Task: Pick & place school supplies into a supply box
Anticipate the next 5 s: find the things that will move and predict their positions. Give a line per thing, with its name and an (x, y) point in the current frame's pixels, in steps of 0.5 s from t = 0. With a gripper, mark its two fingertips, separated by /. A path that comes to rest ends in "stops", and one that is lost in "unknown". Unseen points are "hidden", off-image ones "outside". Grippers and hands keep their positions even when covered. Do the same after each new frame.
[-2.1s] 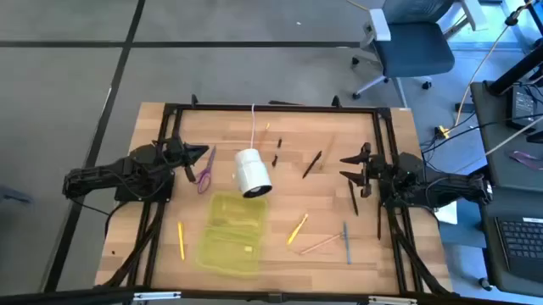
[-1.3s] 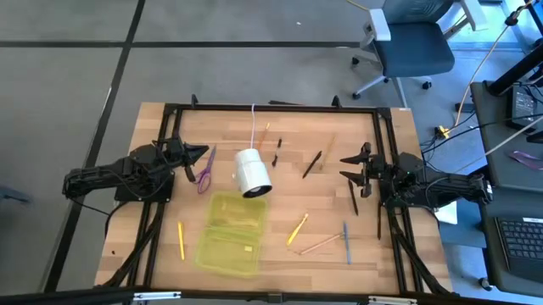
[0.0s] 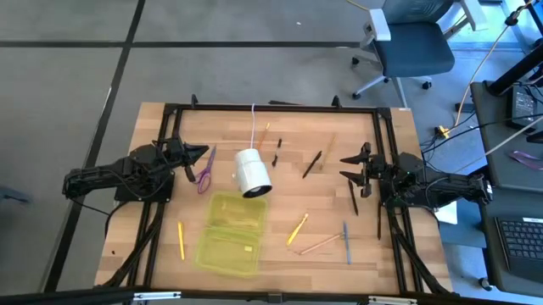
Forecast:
robot's left gripper: (209, 147)/(209, 148) (209, 147)/(209, 148) (209, 147)/(209, 148) (209, 147)/(209, 148) (208, 146)/(208, 148) (203, 140)/(204, 147) (199, 158)/(202, 163) (195, 173)/(200, 177) (199, 176)/(204, 179) (199, 179)/(204, 181) (197, 181)/(201, 183)
robot's right gripper: (339, 171)/(340, 161) (340, 170)/(339, 163) (340, 166)/(340, 159) (343, 153)/(345, 146) (344, 150)/(346, 145) (344, 150)/(346, 145) (344, 148)/(347, 144) (343, 153)/(344, 148) stops

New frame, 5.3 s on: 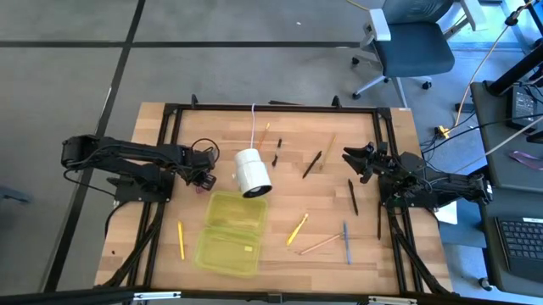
purple scissors: (204, 172) (213, 158) (229, 164) (242, 204) (228, 242) (227, 251) (227, 257) (227, 260) (225, 256) stops
robot's left gripper: (198, 181)/(200, 182) (197, 168)/(200, 169) (233, 167)/(233, 169) (228, 218)/(227, 221) (209, 241)/(208, 244) (210, 242)/(209, 245) (217, 241)/(214, 243) (217, 243)/(214, 245) (217, 241)/(213, 245) (217, 233)/(212, 240) (192, 225)/(198, 229)
robot's right gripper: (342, 155)/(343, 149) (342, 155)/(343, 149) (342, 155)/(344, 149) (342, 154)/(343, 150) (339, 152)/(341, 150) (338, 154)/(340, 152) (337, 155)/(339, 154) (337, 155)/(339, 154) (336, 156)/(339, 154) (335, 158)/(338, 156) (335, 161)/(336, 159)

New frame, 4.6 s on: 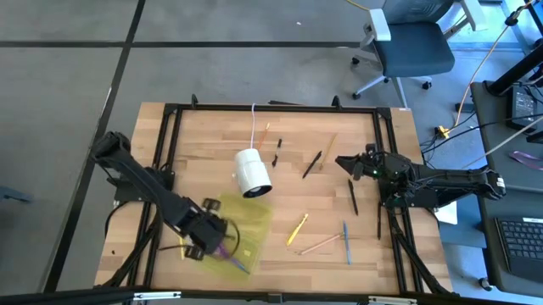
yellow marker: (181, 241) (181, 241) (180, 241) (180, 241) (176, 241) (175, 241) hidden hidden (218, 258) (219, 262) (219, 265)
robot's left gripper: (214, 228)/(212, 237) (187, 225)/(194, 227) (180, 225)/(188, 226) (178, 229)/(186, 230) (174, 230)/(182, 232) (178, 233)/(180, 234) (192, 227)/(193, 228) (231, 235)/(231, 236) (227, 256)/(226, 257) (227, 255)/(226, 257) (224, 251)/(222, 256)

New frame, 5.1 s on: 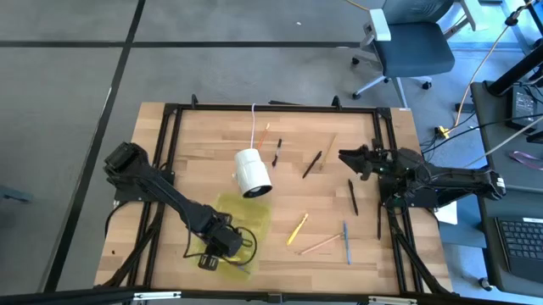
robot's left gripper: (222, 246)/(220, 251) (234, 210)/(234, 215) (232, 200)/(232, 206) (233, 199)/(233, 204) stops
robot's right gripper: (338, 156)/(338, 152) (353, 162)/(359, 160) (365, 202)/(371, 200) (375, 217)/(381, 216) (369, 223)/(384, 221) (371, 222)/(383, 222) (371, 220)/(382, 220) (370, 221)/(377, 221) (367, 224)/(372, 223) (368, 225)/(369, 225) (361, 234)/(362, 234)

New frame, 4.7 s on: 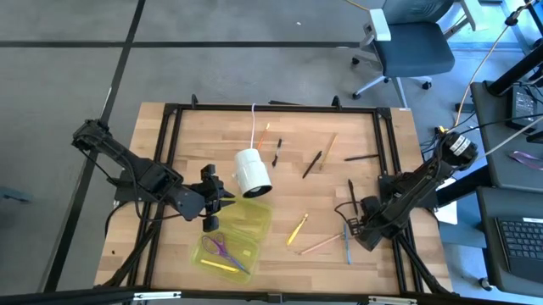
dark brown pen: hidden (330, 225) (307, 217) (289, 213) (288, 214) (285, 213) (259, 221) (226, 235) hidden (217, 247) (216, 252)
robot's left gripper: (235, 197)/(235, 201) (235, 198)/(235, 202) (255, 211)/(254, 217) (283, 209)/(282, 220) (292, 206)/(290, 215) (291, 211)/(290, 212) (272, 215)/(272, 216) (236, 238)/(235, 239) (229, 244)/(229, 246) (228, 247)/(227, 250) (228, 246)/(226, 250)
robot's right gripper: (368, 225)/(369, 225) (349, 236)/(350, 236) (302, 221)/(302, 220) (289, 219)/(289, 218) (289, 219)/(289, 218) (289, 219)/(289, 217) (298, 239)/(300, 230) (322, 238)/(329, 232) (323, 238)/(330, 233) (344, 241)/(352, 238) (343, 234)/(351, 231)

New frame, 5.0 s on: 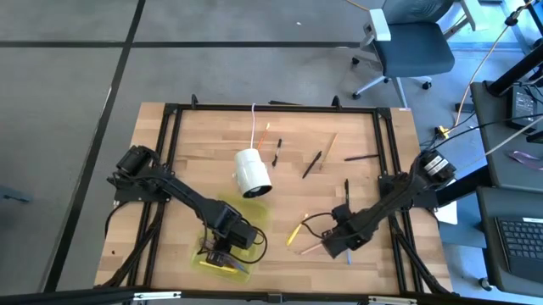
dark brown pen: (216, 252) (214, 263) stops
blue pen: (347, 242) (350, 243) (340, 231) (331, 218) (315, 208) (295, 202) (288, 204) (276, 211) (249, 225) (225, 238) (221, 242)
robot's left gripper: (228, 246)/(226, 250) (227, 245)/(225, 249) (230, 239)/(228, 243) (255, 229)/(254, 233) (288, 217)/(286, 224) (293, 208)/(292, 215) (294, 207)/(293, 211) (290, 214)/(290, 215) (256, 227)/(256, 227) (227, 241)/(227, 242) (223, 245)/(223, 245)
robot's right gripper: (343, 234)/(351, 231) (342, 233)/(349, 231) (345, 232)/(346, 231) (342, 224)/(343, 223) (314, 194)/(314, 193) (292, 196)/(292, 195) (286, 195)/(286, 194) (286, 215)/(286, 209) (311, 234)/(313, 223) (321, 228)/(323, 217) (321, 230)/(324, 219)

